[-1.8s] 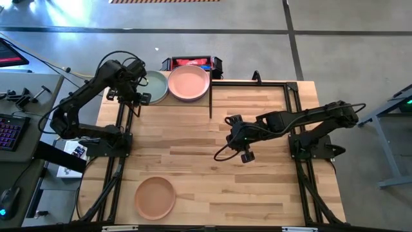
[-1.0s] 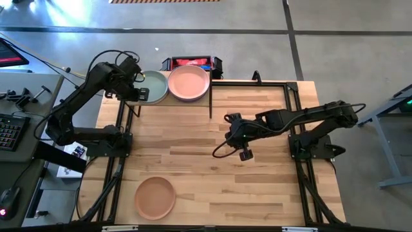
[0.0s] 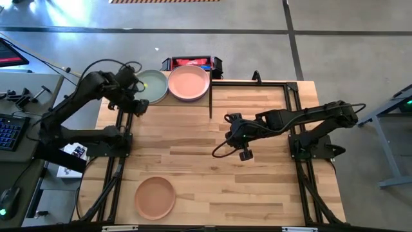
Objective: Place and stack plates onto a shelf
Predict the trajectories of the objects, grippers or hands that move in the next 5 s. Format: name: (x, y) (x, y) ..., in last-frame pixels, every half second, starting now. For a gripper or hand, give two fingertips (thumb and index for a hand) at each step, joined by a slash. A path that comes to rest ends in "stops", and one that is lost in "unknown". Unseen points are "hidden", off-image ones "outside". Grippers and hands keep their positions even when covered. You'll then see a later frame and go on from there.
terracotta plate: (155, 198) (155, 198) (155, 198) (155, 198) (155, 198) (155, 198) (159, 200) (164, 201) (167, 191) (173, 165) (174, 130)
robot's left gripper: (138, 113)/(142, 113) (144, 133)/(147, 135) (148, 151)/(151, 153) (153, 167)/(155, 170) (154, 174)/(155, 178) (153, 175)/(155, 179) (157, 179)/(158, 182) (157, 182)/(157, 182) (159, 179)/(159, 179) (157, 156)/(157, 156) (158, 129)/(158, 129)

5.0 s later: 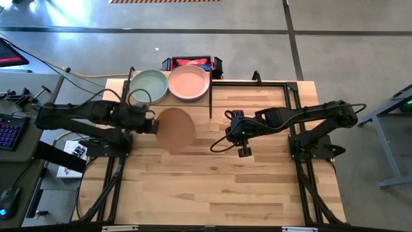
terracotta plate: (174, 130) (165, 101) (157, 77) (155, 74) (153, 72) (150, 77) (147, 81) (148, 84) stops
robot's left gripper: (158, 129)/(158, 129) (151, 101)/(151, 101) (137, 79)/(137, 79) (131, 77)/(131, 77) (135, 78)/(135, 78) (125, 86)/(125, 86) (128, 86)/(128, 86) (127, 87)/(130, 86) (136, 90)/(139, 90) (152, 81)/(155, 81) (156, 84)/(159, 84)

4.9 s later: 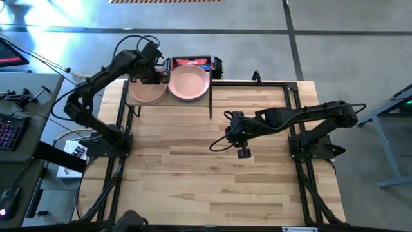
robot's left gripper: (156, 82)/(159, 83) (155, 89)/(158, 89) (157, 75)/(160, 76) (153, 91)/(155, 92) (150, 117)/(152, 119) (144, 109)/(147, 111) (146, 104)/(149, 105) (154, 106)/(156, 107) (169, 120)/(170, 122) (173, 136)/(173, 139) (169, 142)/(170, 144)
robot's right gripper: (228, 142)/(227, 137) (228, 142)/(227, 137) (229, 140)/(228, 135) (231, 135)/(231, 130) (228, 130)/(228, 126) (229, 130)/(229, 126) (229, 130)/(229, 126) (230, 134)/(229, 130) (226, 137)/(226, 133) (229, 139)/(229, 135) (230, 140)/(230, 136)

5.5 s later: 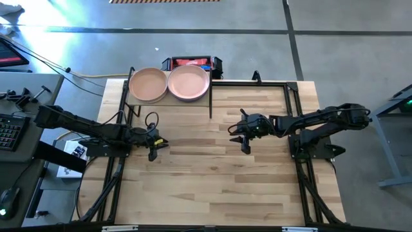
black computer mouse: (8, 203) (8, 203) (8, 203) (8, 203) (8, 203) (8, 203) (8, 203) (8, 203) (8, 203) (10, 201) (15, 196)
robot's left gripper: (169, 143)/(169, 146) (168, 143)/(168, 145) (168, 142)/(168, 144) (167, 136)/(167, 139) (164, 133)/(163, 135) (161, 130)/(160, 133) stops
robot's right gripper: (230, 140)/(230, 136) (230, 139)/(230, 135) (231, 138)/(231, 134) (245, 127)/(245, 123) (263, 120)/(262, 116) (269, 121)/(268, 116) (256, 136)/(255, 131) (258, 132)/(258, 128) stops

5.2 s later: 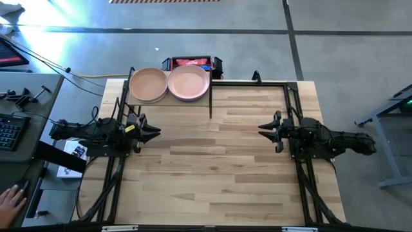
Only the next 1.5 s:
human hand: (8, 189)/(16, 186) (15, 191)/(24, 189) stops

